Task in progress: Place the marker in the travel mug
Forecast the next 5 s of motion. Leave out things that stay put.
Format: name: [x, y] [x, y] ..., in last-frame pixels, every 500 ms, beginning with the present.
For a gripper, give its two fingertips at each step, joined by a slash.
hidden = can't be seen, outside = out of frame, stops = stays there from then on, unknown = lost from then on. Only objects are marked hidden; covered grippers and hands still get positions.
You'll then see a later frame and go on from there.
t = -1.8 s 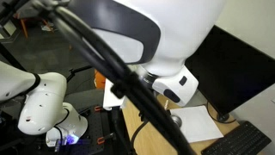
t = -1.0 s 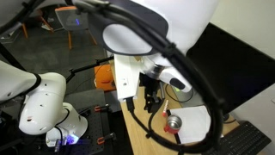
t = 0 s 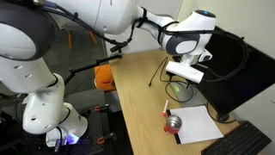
white marker with red cap: [165, 108] [165, 108] [165, 108] [165, 108] [166, 108] [167, 107] [168, 107] [171, 103] [171, 101] [171, 102] [175, 101]
gripper: [187, 87]/[171, 81] [184, 94]/[169, 90] [182, 95]/[167, 91] [174, 98]/[161, 95] [173, 104]/[161, 100] [170, 105]/[164, 103] [169, 102]/[166, 101] [175, 95]/[172, 95] [174, 92]/[171, 92] [173, 94]/[170, 94] [177, 94]/[174, 94]

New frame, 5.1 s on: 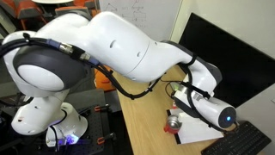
white marker with red cap: [175, 100] [178, 103] [180, 105] hidden hidden hidden hidden hidden hidden hidden hidden
gripper: [178, 93]/[175, 93] [182, 96]/[179, 96] [184, 98]/[181, 97] [188, 101]/[185, 101] [190, 103]/[187, 102] [192, 103]/[188, 102] [182, 100]/[178, 99] [173, 101]/[169, 101] [176, 100]/[173, 100] [179, 102]/[176, 101] [180, 106]/[177, 106]

